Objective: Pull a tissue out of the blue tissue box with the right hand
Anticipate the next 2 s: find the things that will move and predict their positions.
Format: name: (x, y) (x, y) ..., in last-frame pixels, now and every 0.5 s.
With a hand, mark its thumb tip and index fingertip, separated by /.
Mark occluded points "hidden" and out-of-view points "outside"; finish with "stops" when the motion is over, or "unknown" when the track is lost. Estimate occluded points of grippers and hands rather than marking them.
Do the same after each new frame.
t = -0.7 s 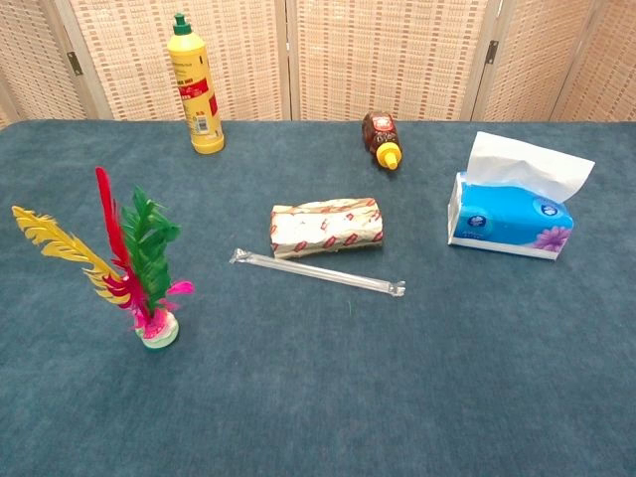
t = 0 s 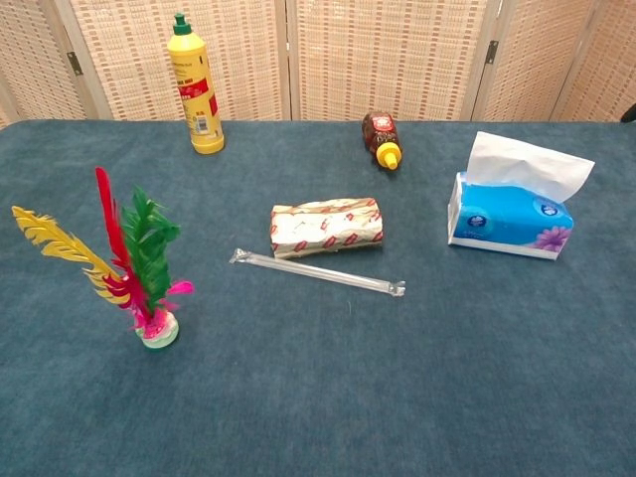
white tissue: (526, 169) (526, 169) (524, 162) (527, 168) (570, 258)
right robot hand: (634, 179)/(622, 121) (551, 187)/(544, 152) (543, 165)/(543, 151) outside outside

